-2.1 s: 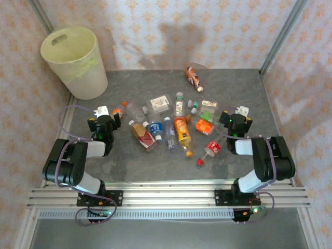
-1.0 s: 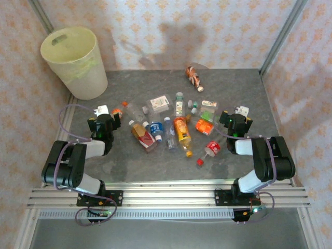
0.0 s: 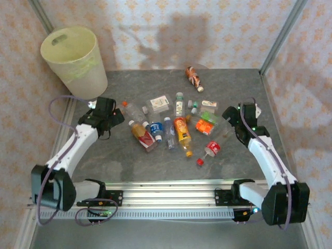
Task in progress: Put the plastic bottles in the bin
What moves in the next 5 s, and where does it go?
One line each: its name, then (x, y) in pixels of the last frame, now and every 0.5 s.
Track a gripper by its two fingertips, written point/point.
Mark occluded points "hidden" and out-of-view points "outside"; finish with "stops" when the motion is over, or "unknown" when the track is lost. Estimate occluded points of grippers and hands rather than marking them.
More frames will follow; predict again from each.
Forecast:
white bin with yellow liner: (76, 62) (76, 62) (76, 62) (76, 62) (76, 62) (76, 62) (76, 62) (76, 62) (76, 63) (84, 64) (90, 66)
clear bottle with red-orange cap: (118, 112) (118, 112) (118, 112) (118, 111) (118, 106) (108, 80) (85, 43) (70, 35) (76, 38) hidden (87, 50)
robot's left gripper: (99, 125)/(117, 116) (104, 116)/(122, 114) (107, 114)/(124, 118) (109, 115)/(123, 120) (110, 114)/(120, 118) (105, 88)/(117, 89) (80, 51)/(92, 46) (67, 44)/(76, 36) (80, 48)/(89, 41) (85, 56)/(93, 49) (94, 63)/(102, 55)
robot's right gripper: (230, 113)/(244, 125) (234, 116)/(248, 129) (236, 115)/(252, 128) (238, 115)/(254, 127) (238, 115)/(254, 127) (225, 109)/(242, 118) (218, 100)/(233, 107) (219, 100)/(234, 108) (218, 101)/(233, 110) stops

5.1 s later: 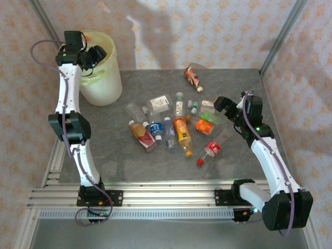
clear bottle with orange label: (204, 127) (204, 127) (204, 127) (204, 127) (204, 127) (204, 127) (202, 127) (201, 125) (197, 113) (181, 105) (164, 108)
robot's left gripper: (95, 63)/(103, 55) (99, 61)/(109, 51) (101, 59)/(113, 47) (89, 67)/(106, 55) (94, 109)/(109, 96) (96, 113)/(109, 99) (97, 114)/(110, 100) (98, 114)/(111, 100) (109, 114)/(122, 100) (136, 101)/(149, 94) (150, 101)/(163, 98)
robot's right gripper: (218, 101)/(232, 110) (218, 102)/(232, 111) (218, 102)/(232, 111) (207, 110)/(222, 116) (198, 123)/(212, 121) (198, 130)/(210, 125) (199, 135)/(210, 128) (200, 136)/(209, 130) (197, 121)/(205, 116) (180, 111)/(187, 110) (155, 121)/(161, 118)

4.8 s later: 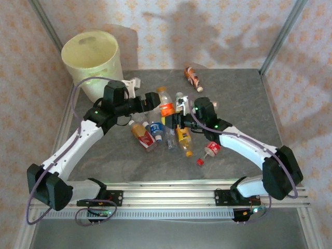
clear bottle with orange label: (167, 108) (161, 107) (156, 106) (147, 105) (133, 98) (122, 90) hidden hidden hidden hidden hidden
robot's left gripper: (147, 102)/(160, 98) (152, 101)/(162, 99) (154, 101)/(161, 99) (145, 99)/(154, 97) (128, 91)/(139, 89) (95, 70)/(108, 66) (63, 43)/(76, 36) (62, 41)/(73, 35) (67, 55)/(78, 50) (62, 58)/(76, 48) (68, 57)/(83, 43)
robot's right gripper: (163, 119)/(169, 116) (151, 119)/(156, 116) (149, 118)/(156, 114) (154, 114)/(168, 107) (171, 105)/(189, 104) (180, 103)/(199, 103) (181, 103)/(200, 103) (181, 103)/(200, 103) (181, 104)/(201, 104) (183, 104)/(202, 105) (188, 104)/(207, 107)

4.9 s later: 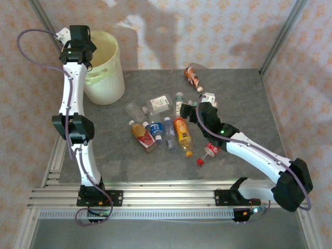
clear bottle with green label: hidden hidden (207, 118) (207, 118) (205, 118) (203, 118) (202, 110) (201, 103) (193, 100) (179, 103) (170, 103)
robot's left gripper: (67, 59)/(82, 45) (79, 58)/(95, 44) (110, 82)/(125, 69) (115, 104)/(129, 91) (113, 107)/(127, 95) (111, 108)/(126, 95) (111, 108)/(125, 95) (117, 109)/(131, 98) (143, 103)/(156, 95) (159, 101)/(174, 97) (166, 105)/(178, 101)
robot's right gripper: (186, 105)/(205, 107) (196, 105)/(215, 107) (208, 112)/(226, 111) (206, 124)/(221, 117) (206, 128)/(218, 120) (204, 131)/(214, 123) (206, 129)/(213, 123) (203, 114)/(211, 109) (191, 112)/(198, 110) (173, 117)/(179, 114) (167, 116)/(173, 113)

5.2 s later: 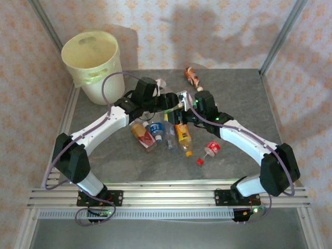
clear bottle with green label: (168, 102) (167, 101) (160, 100) hidden hidden hidden hidden hidden hidden hidden hidden
robot's left gripper: (169, 104)/(178, 101) (167, 102)/(175, 99) (156, 100)/(166, 96) (129, 92)/(139, 87) (94, 73)/(106, 66) (68, 46)/(81, 37) (71, 48)/(82, 41) (79, 56)/(91, 51) (79, 57)/(94, 51) (79, 54)/(95, 44) (85, 50)/(103, 39)
robot's right gripper: (166, 115)/(172, 112) (165, 117)/(178, 111) (175, 112)/(191, 106) (185, 102)/(204, 99) (187, 103)/(206, 101) (188, 104)/(207, 102) (192, 105)/(212, 104) (193, 109)/(213, 108) (198, 108)/(216, 110) (204, 107)/(222, 111) (209, 103)/(227, 109)

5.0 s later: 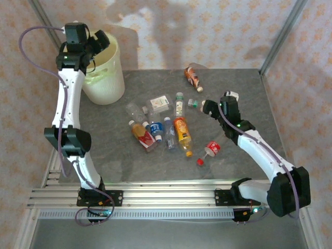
clear square bottle with green neck band: (204, 106) (204, 106) (204, 106) (203, 107) (201, 109) (200, 109) (199, 109) (196, 102) (183, 101) (174, 104) (172, 104)
robot's left gripper: (84, 50)/(101, 38) (106, 61)/(122, 49) (113, 81)/(129, 71) (109, 93)/(125, 83) (109, 97)/(125, 86) (110, 100)/(126, 89) (115, 104)/(129, 93) (131, 102)/(144, 94) (162, 109)/(176, 104) (165, 108)/(177, 102) (169, 108)/(179, 105)
robot's right gripper: (209, 103)/(227, 109) (209, 102)/(227, 107) (209, 100)/(226, 99) (202, 108)/(216, 104) (201, 118)/(214, 112) (199, 118)/(209, 112) (204, 119)/(211, 115) (200, 113)/(209, 109) (180, 116)/(187, 113) (171, 121)/(177, 118) (169, 120)/(176, 117)

